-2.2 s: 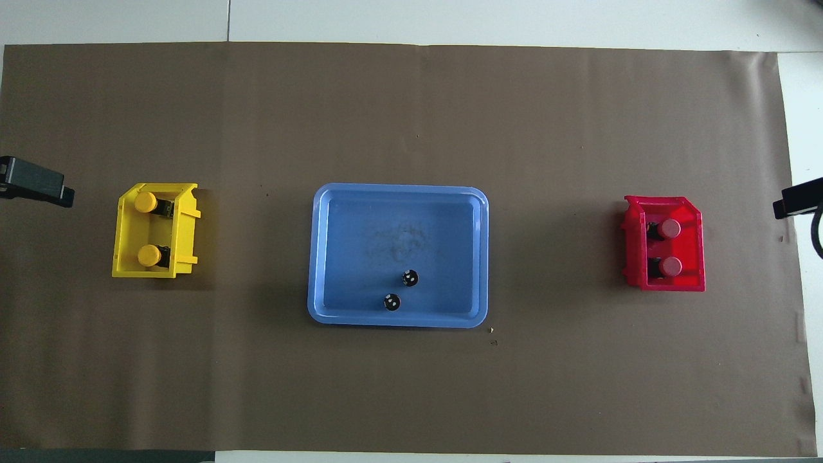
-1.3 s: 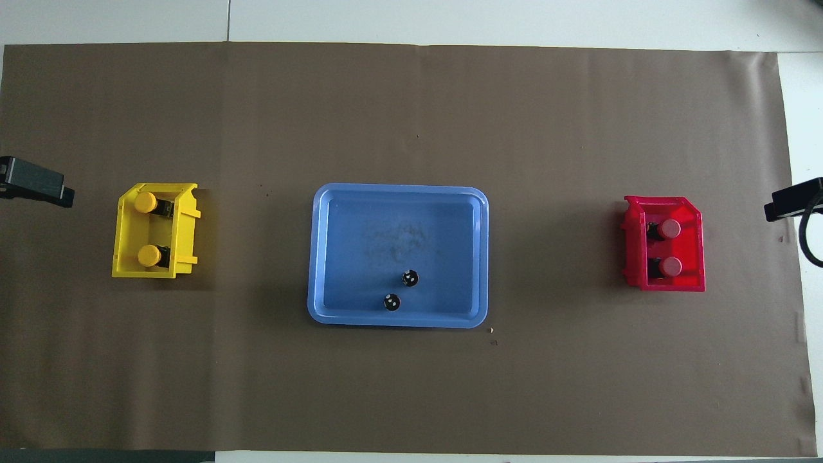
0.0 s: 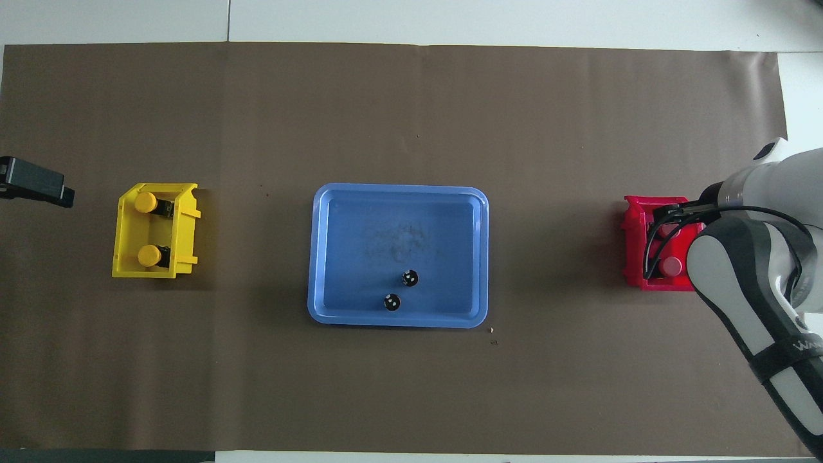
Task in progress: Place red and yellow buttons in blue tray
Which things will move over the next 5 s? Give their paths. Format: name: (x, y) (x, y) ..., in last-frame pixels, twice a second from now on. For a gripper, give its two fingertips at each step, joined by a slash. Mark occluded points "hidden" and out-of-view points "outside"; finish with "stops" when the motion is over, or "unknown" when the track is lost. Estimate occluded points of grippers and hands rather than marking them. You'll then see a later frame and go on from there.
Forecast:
red button: (664, 229) (664, 229) (664, 229) (664, 229) (676, 216) hidden hidden hidden hidden (409, 224) (409, 224)
yellow button: (153, 205) (153, 205) (153, 205) (153, 205) (153, 205) (153, 205) (153, 205) (153, 205) (153, 205) (155, 203) (184, 178)
robot's left gripper: (63, 197)/outside (63, 197)/outside (63, 197)/outside (63, 197)/outside (66, 197)/outside (94, 189)/(33, 191) (157, 194)/(117, 196) (164, 192)/(131, 193) (160, 194)/(127, 196) (156, 197)/(135, 198) (188, 169)/(165, 173)
robot's right gripper: (692, 214)/(658, 217) (683, 223)/(652, 226) (681, 227)/(651, 229) (675, 232)/(654, 234) (688, 198)/(663, 201) (459, 203)/(436, 200) (425, 218)/(405, 216) (428, 224)/(396, 221) (537, 186)/(482, 180) (719, 233)/(663, 236) (703, 246)/(665, 251)

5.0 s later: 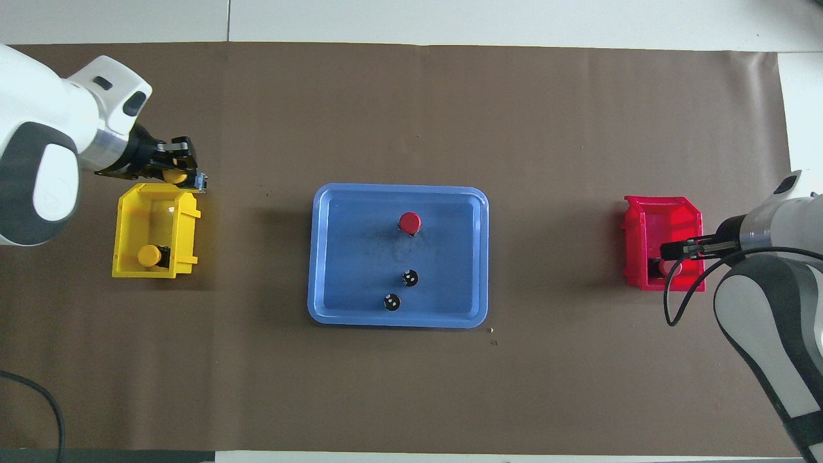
red button: (665, 266) (665, 266) (665, 266) (665, 266) (669, 260) (635, 227) (531, 198) hidden hidden (459, 224) (459, 224)
yellow button: (184, 177) (350, 224) (366, 229) stops
yellow button: (153, 256) hidden hidden hidden (153, 256) (153, 256) (153, 256) (153, 256) (153, 256) (150, 245) (198, 217)
robot's left gripper: (189, 169)/(166, 173) (360, 217)/(339, 223) (371, 219)/(351, 224) (366, 214)/(315, 225) (208, 190)/(148, 191) (146, 211)/(98, 213) (157, 227)/(118, 229) (160, 238)/(123, 240) (163, 249)/(128, 251) (156, 246)/(135, 248) (128, 188)/(104, 190)
robot's right gripper: (703, 246)/(665, 251) (699, 250)/(665, 254) (689, 254)/(658, 258) (685, 260)/(656, 264) (677, 262)/(657, 265) (690, 213)/(666, 216) (498, 207)/(477, 206) (480, 209)/(459, 209) (479, 221)/(448, 222) (580, 178)/(524, 171) outside/(777, 193)

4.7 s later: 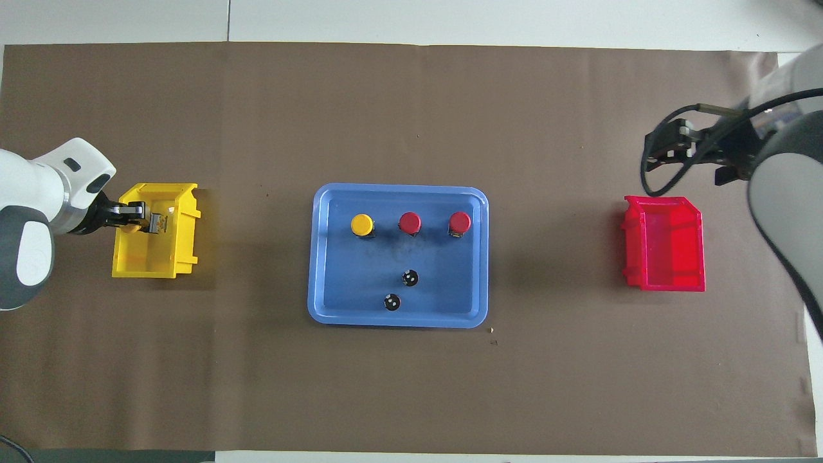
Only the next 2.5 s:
yellow button: (143, 221) (247, 213) (326, 228) stops
robot's left gripper: (141, 219)/(119, 220) (218, 186)/(195, 191) (331, 220)/(311, 226) (333, 226)/(313, 232) (334, 214)/(288, 223) (267, 170)/(213, 185)
robot's right gripper: (716, 176)/(650, 164) outside/(785, 199) outside/(763, 201) outside/(761, 202) stops

